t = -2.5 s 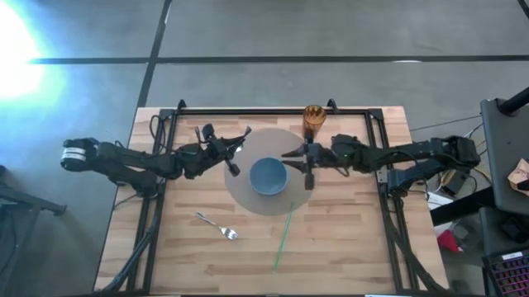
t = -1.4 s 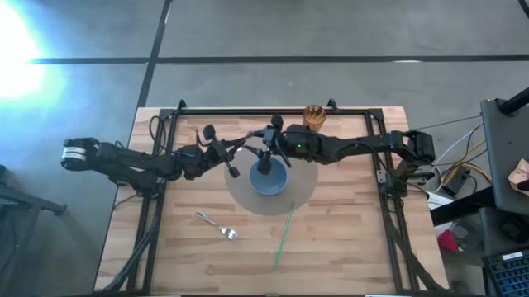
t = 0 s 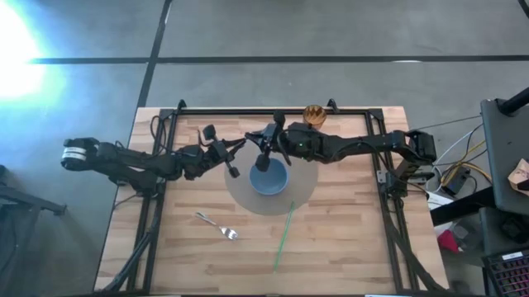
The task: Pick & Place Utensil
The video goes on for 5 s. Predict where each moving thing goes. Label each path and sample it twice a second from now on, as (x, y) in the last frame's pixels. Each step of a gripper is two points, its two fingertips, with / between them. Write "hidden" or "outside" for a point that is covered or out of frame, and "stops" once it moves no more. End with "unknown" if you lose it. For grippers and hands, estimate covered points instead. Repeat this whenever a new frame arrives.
metal spoon: (244, 141) (248, 141) (270, 135) (292, 141) (290, 150) (283, 160) (279, 168) (278, 172) stops
robot's right gripper: (247, 132)/(247, 132) (250, 135)/(250, 135) (271, 132)/(271, 132) (297, 133)/(297, 133) (304, 139)/(304, 139) (298, 146)/(298, 146) (290, 154)/(290, 154) (288, 157)/(288, 157) stops

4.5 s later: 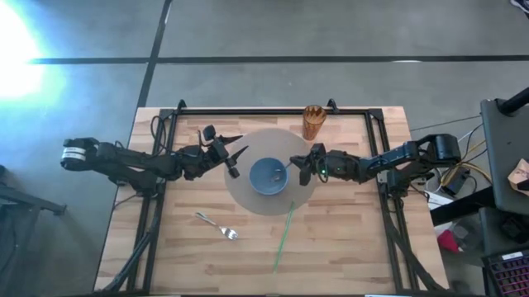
robot's left gripper: (242, 136)/(248, 144) (242, 136)/(248, 144) (242, 136)/(248, 144) (242, 136)/(248, 144) (242, 136)/(248, 145) (242, 139)/(247, 148) (245, 152)/(249, 161) (244, 159)/(247, 168) (243, 162)/(246, 171) (242, 167)/(244, 176) (241, 167)/(243, 176)
robot's right gripper: (289, 159)/(290, 159) (289, 160)/(290, 158) (288, 161)/(291, 157) (290, 161)/(292, 156) (293, 179)/(292, 172) (297, 186)/(295, 177) (297, 206)/(293, 196) (293, 218)/(288, 209) (291, 230)/(284, 222) (286, 231)/(279, 224) (286, 234)/(279, 229)

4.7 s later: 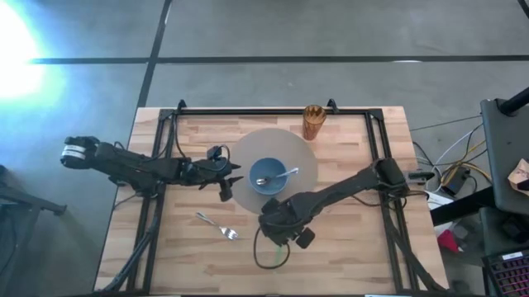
green straw: (283, 237) (283, 237) (283, 237) (283, 236) (283, 235) (283, 235) hidden hidden (312, 118) (321, 101) (324, 91)
robot's right gripper: (286, 232)/(279, 225) (288, 235)/(282, 229) (289, 236)/(283, 231) (288, 234)/(284, 230) (288, 231)/(288, 231) (293, 227)/(293, 227) (293, 206)/(293, 206) (294, 170)/(294, 170) (307, 120)/(307, 120) (321, 95)/(321, 95) (320, 96)/(320, 96)

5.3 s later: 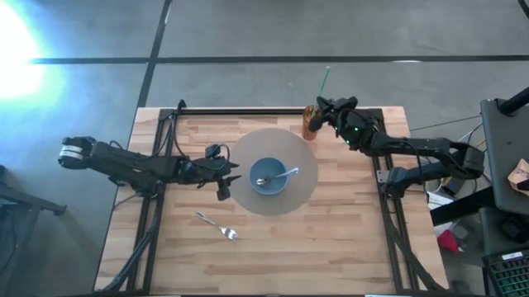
green straw: (322, 92) (320, 95) (318, 98) (316, 102) (316, 104) (315, 105) (311, 108) stops
robot's left gripper: (239, 166)/(242, 175) (239, 166)/(241, 176) (239, 166)/(241, 175) (239, 166)/(241, 175) (239, 166)/(241, 175) (239, 166)/(241, 175) (239, 166)/(241, 175) (239, 166)/(241, 175) (233, 172)/(234, 182) (222, 197)/(219, 207) (216, 218)/(213, 228)
robot's right gripper: (317, 98)/(317, 98) (316, 102)/(316, 102) (315, 108)/(315, 108) (314, 112)/(314, 112) (314, 115)/(314, 115) (314, 115)/(315, 114) (312, 115)/(317, 113) (315, 111)/(320, 108) (314, 127)/(317, 123) (314, 135)/(316, 129) (314, 134)/(317, 129)

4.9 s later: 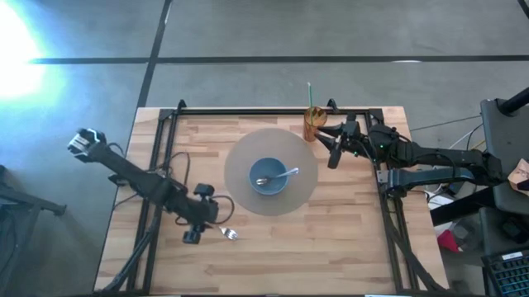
metal fork: (218, 227) (218, 227) (218, 227) (218, 227) (219, 225) (221, 223) (226, 222) (236, 219) (245, 219) (251, 219) (255, 219)
robot's left gripper: (216, 217)/(213, 228) (217, 222)/(215, 231) (217, 222)/(214, 232) (216, 220)/(212, 229) (215, 223)/(213, 228) (215, 224)/(214, 225) (220, 220)/(220, 221) (231, 215)/(231, 215) (242, 208)/(241, 209) (248, 206)/(248, 207) (252, 208)/(251, 208)
robot's right gripper: (314, 134)/(317, 129) (314, 134)/(317, 128) (314, 133)/(317, 129) (314, 133)/(316, 129) (314, 134)/(316, 129) (314, 133)/(316, 130) (312, 143)/(313, 140) (310, 153)/(310, 150) (297, 159)/(298, 154) (278, 161)/(281, 156) (257, 185)/(259, 179)

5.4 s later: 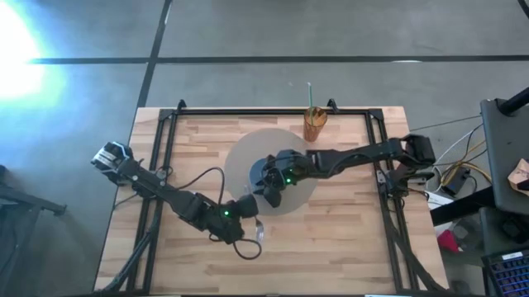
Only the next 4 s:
metal fork: (256, 219) (258, 216) (261, 212) (262, 206) (263, 196) (263, 186) (267, 167) (272, 146) (270, 139)
robot's left gripper: (253, 206)/(253, 206) (259, 208)/(259, 208) (260, 203)/(259, 203) (260, 202)/(259, 202) (261, 201)/(258, 203) (259, 191)/(256, 199) (240, 175)/(240, 186) (242, 177)/(243, 189) (243, 177)/(245, 189)
robot's right gripper: (253, 192)/(256, 185) (251, 191)/(253, 184) (251, 190)/(252, 186) (251, 189)/(251, 188) (253, 188)/(253, 188) (257, 183)/(257, 183) (267, 160)/(267, 160) (269, 126)/(269, 126) (264, 122)/(264, 122)

